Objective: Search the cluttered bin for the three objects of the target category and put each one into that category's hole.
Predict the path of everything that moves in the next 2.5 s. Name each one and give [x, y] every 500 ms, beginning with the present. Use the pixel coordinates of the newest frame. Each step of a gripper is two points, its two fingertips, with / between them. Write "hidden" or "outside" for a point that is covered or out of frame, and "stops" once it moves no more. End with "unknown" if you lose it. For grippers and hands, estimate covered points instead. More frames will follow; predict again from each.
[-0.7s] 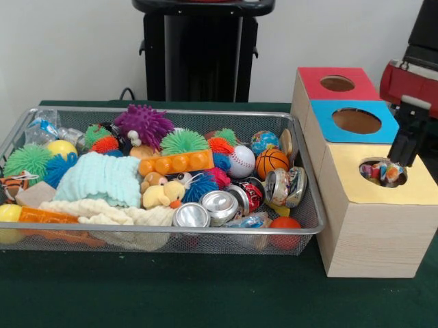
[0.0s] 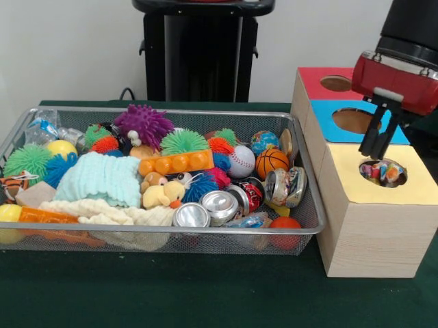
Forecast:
gripper: [369, 154]/[369, 154] [350, 154]/[350, 154] [370, 157]/[370, 157] [371, 161]/[371, 161] [368, 178]/[368, 178] [373, 190]/[373, 190]

